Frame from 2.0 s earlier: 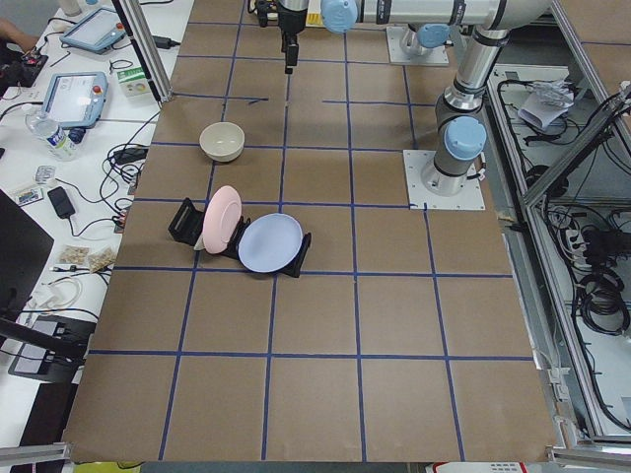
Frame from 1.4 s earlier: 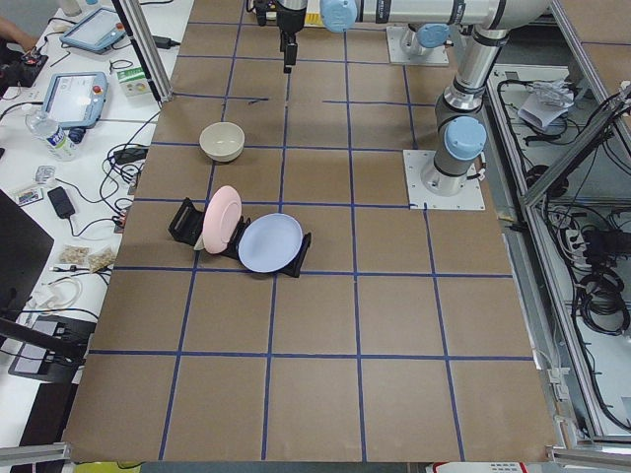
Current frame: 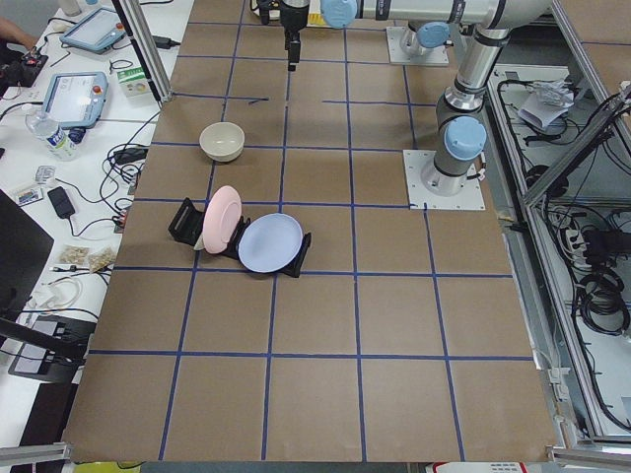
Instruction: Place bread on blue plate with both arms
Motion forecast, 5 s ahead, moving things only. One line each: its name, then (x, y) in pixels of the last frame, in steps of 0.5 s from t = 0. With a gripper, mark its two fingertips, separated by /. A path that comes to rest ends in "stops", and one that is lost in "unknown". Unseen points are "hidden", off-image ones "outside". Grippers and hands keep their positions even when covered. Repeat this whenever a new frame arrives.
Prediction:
left gripper: (292, 71)/(294, 63) (293, 71)/(295, 63) (294, 70)/(296, 62) (295, 70)/(298, 62) (296, 70)/(299, 62) (295, 84)/(299, 76) (292, 121)/(298, 112) (290, 171)/(298, 162) (289, 238)/(298, 229) (290, 278)/(299, 271) (292, 284)/(300, 279)

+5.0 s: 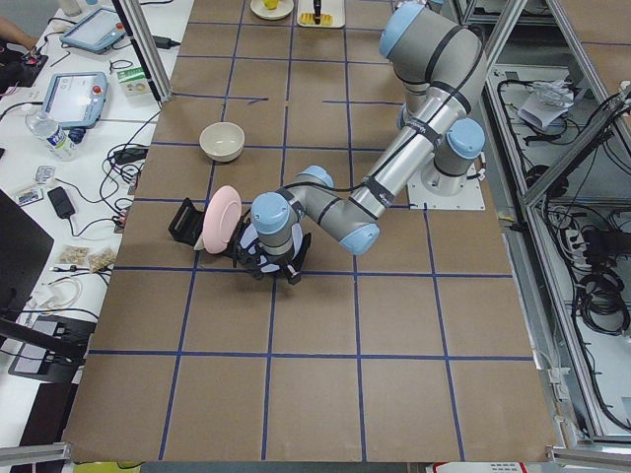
blue plate: (270, 242) (270, 243) (271, 243) (273, 232) (280, 195) (287, 157) (288, 116) (283, 73) (287, 77) (292, 86) (291, 91)
yellow ridged bread: (315, 19) (313, 13) hidden hidden hidden hidden hidden hidden hidden (297, 9) (297, 22)
left gripper: (292, 284)/(300, 279) (293, 279)/(298, 275) (293, 273)/(297, 270) (295, 259)/(299, 255) (300, 223)/(304, 219) (304, 187)/(309, 183) (301, 144)/(306, 141) (291, 96)/(295, 94) (291, 98)/(294, 96) (292, 104)/(295, 102) (282, 108)/(285, 103)
right gripper: (317, 24)/(317, 18) (314, 16)/(314, 11) outside outside outside outside outside outside outside (299, 13)/(299, 7) (299, 25)/(299, 19)

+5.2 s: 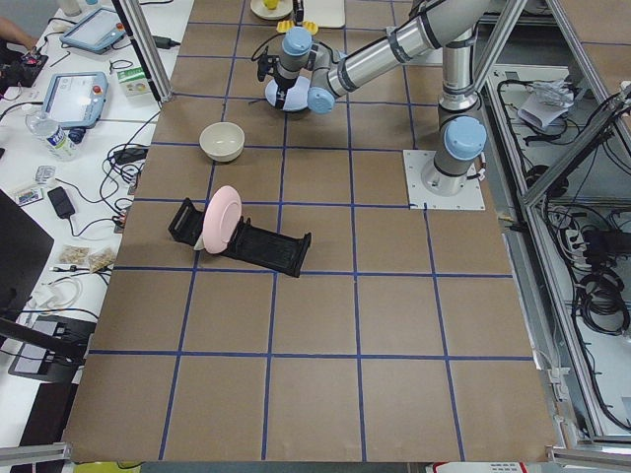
yellow ridged bread: (298, 27) (292, 53) (289, 73) (289, 83) stops
left gripper: (278, 109)/(282, 103) (294, 95)/(296, 88) (306, 83)/(307, 76) (308, 75)/(310, 67) (305, 68)/(307, 61) (300, 62)/(302, 55) (297, 66)/(299, 58) (295, 71)/(297, 64) stops
right gripper: (299, 30)/(299, 24) (295, 56)/(295, 50) (292, 76)/(292, 70) (293, 84)/(293, 78) outside outside outside outside outside outside outside

